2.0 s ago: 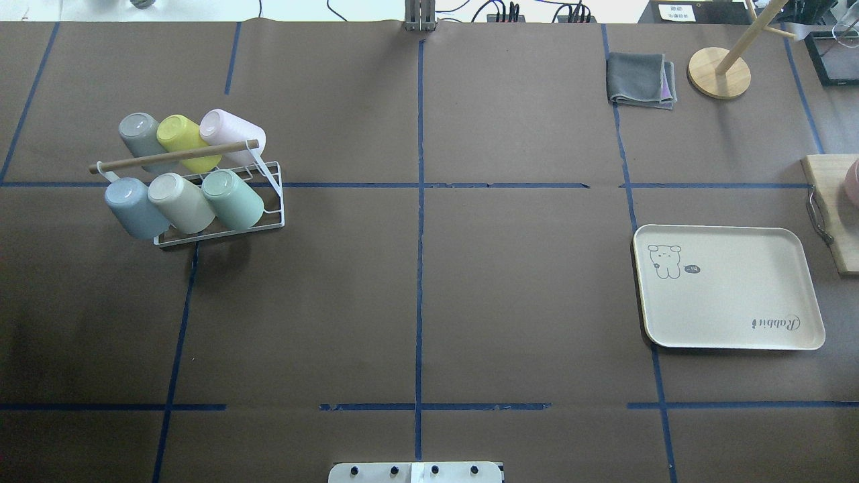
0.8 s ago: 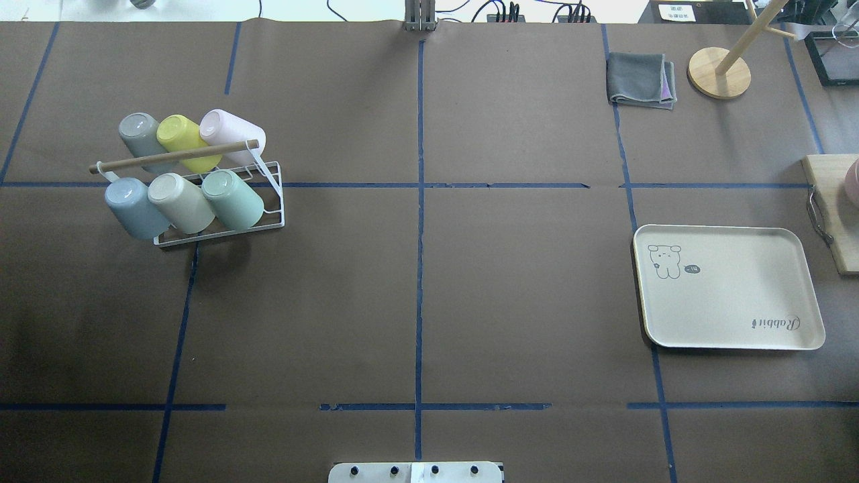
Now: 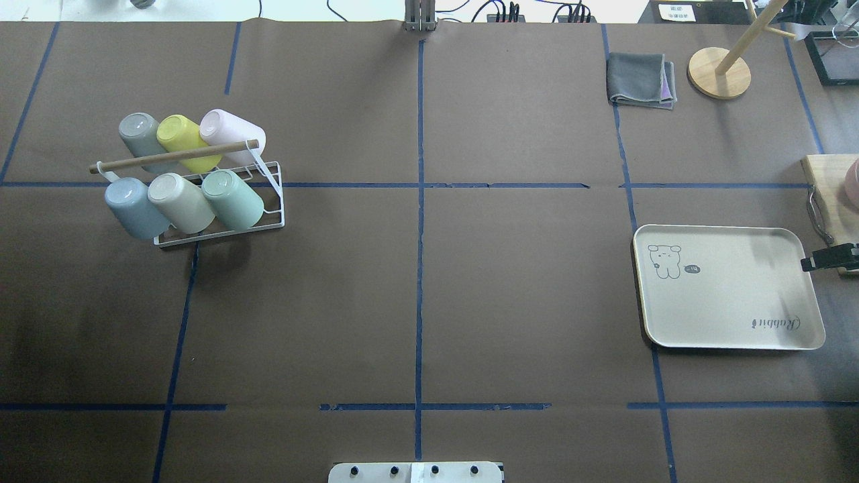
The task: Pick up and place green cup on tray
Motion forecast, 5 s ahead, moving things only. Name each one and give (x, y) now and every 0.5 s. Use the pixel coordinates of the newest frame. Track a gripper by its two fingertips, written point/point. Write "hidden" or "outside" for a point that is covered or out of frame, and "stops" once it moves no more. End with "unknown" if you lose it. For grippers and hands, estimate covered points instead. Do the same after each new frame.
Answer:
cream rabbit tray: (727, 287) (727, 287) (727, 287) (727, 295) (724, 298) (702, 281) (627, 217) (545, 194) (467, 217) (425, 270) (423, 271)
robot's right gripper: (799, 269)/(839, 267) (792, 287)/(824, 285) (792, 292)/(817, 290) (802, 293)/(805, 293) (796, 290)/(798, 290) (781, 275)/(783, 275) (707, 227)/(709, 227) (599, 205)/(601, 206) (522, 247)/(524, 247) (506, 273)/(509, 273) (497, 265)/(525, 267)

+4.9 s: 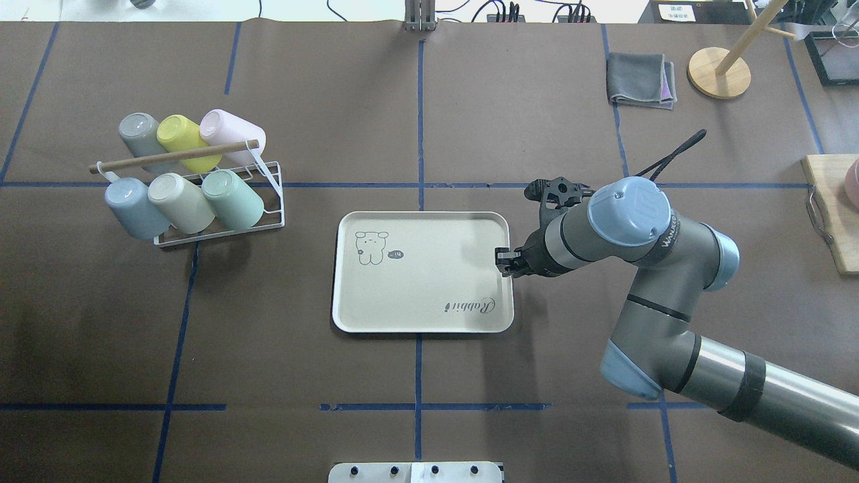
robot's left gripper: outside outside outside outside outside outside outside (31, 0)/(68, 46) (157, 65)/(183, 123) (208, 103)/(212, 166) (223, 129)/(203, 187)
robot's right gripper: (497, 268)/(519, 270) (547, 214)/(593, 215) (688, 179)/(734, 167) outside outside outside outside outside outside outside outside

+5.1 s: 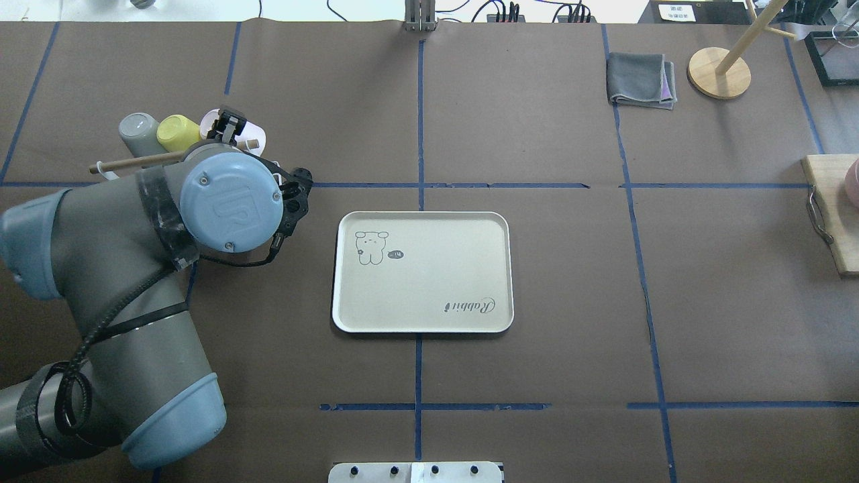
green cup: hidden hidden (232, 199) (232, 199) (232, 199) (232, 199) (232, 199) (230, 198) (227, 198) (222, 193) (221, 185)
robot's left gripper: (222, 130)/(201, 188) (225, 149)/(196, 202) (230, 151)/(192, 198) (234, 154)/(193, 197) (235, 166)/(194, 207) (243, 174)/(204, 214) (248, 176)/(211, 214) (243, 180)/(206, 218) (242, 184)/(206, 221) (241, 184)/(208, 218) (239, 182)/(215, 208)

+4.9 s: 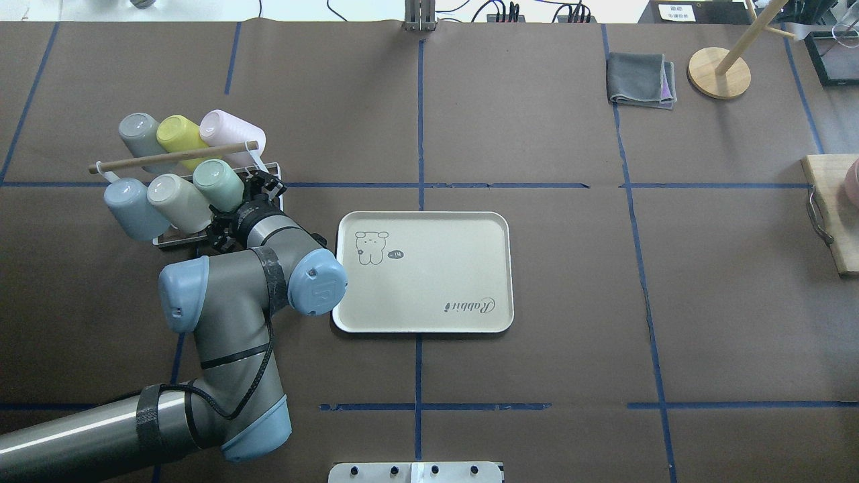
green cup: (221, 186) (219, 177) (210, 166) (188, 141) (174, 128) (200, 140) hidden (376, 150) (394, 180) (396, 207) (398, 230)
robot's left gripper: (239, 182)/(214, 210) (241, 172)/(216, 200) (235, 161)/(209, 191) (223, 144)/(197, 176) (217, 124)/(200, 165) (262, 128)/(269, 174) (310, 130)/(339, 172) (357, 130)/(390, 159) (390, 153)/(419, 176) (392, 183)/(417, 205) (392, 209)/(417, 231)

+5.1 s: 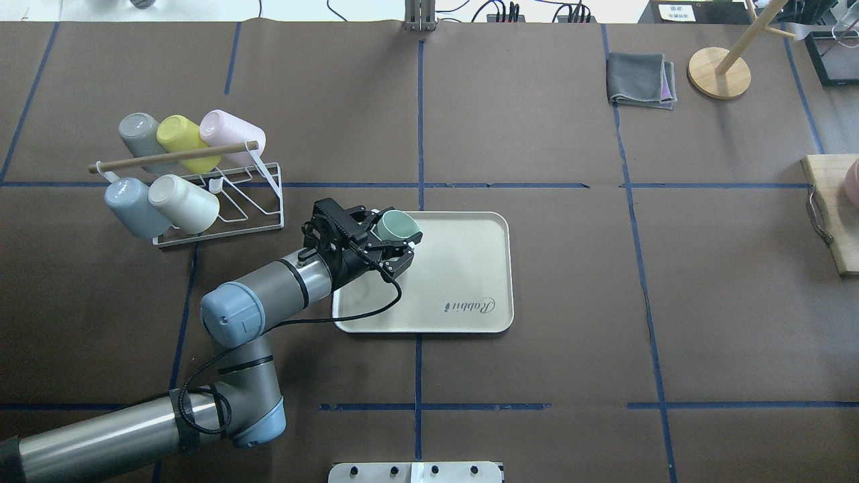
green cup: (399, 232) (402, 234) (404, 235) (402, 233) (401, 232) (403, 234) (407, 248) stops
robot's left gripper: (393, 211)/(418, 233) (400, 216)/(426, 240) (401, 215)/(428, 241) (398, 215)/(427, 242) (396, 215)/(426, 243) (396, 215)/(426, 244) (402, 225)/(432, 254) (400, 217)/(434, 251) (393, 173)/(429, 211) (367, 141)/(408, 179) (318, 141)/(362, 180)

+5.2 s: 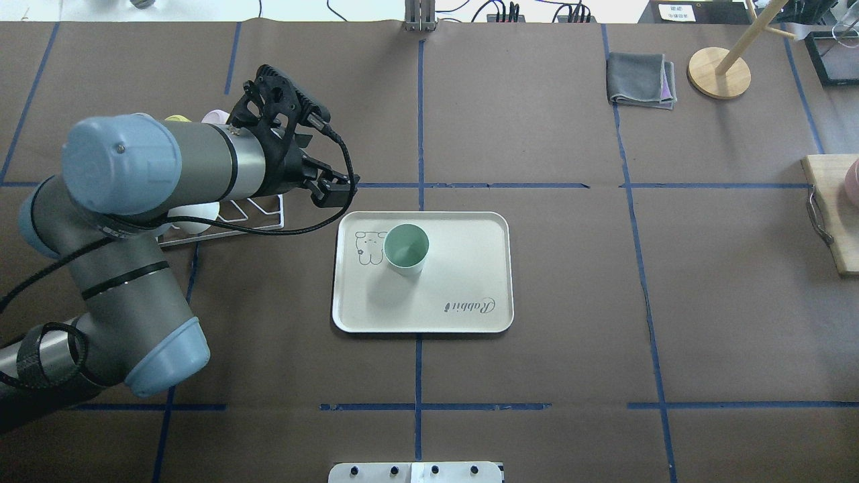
robot's left gripper: (287, 142)/(329, 180) (197, 71)/(231, 125) (55, 5)/(93, 64) outside outside outside outside outside outside outside outside

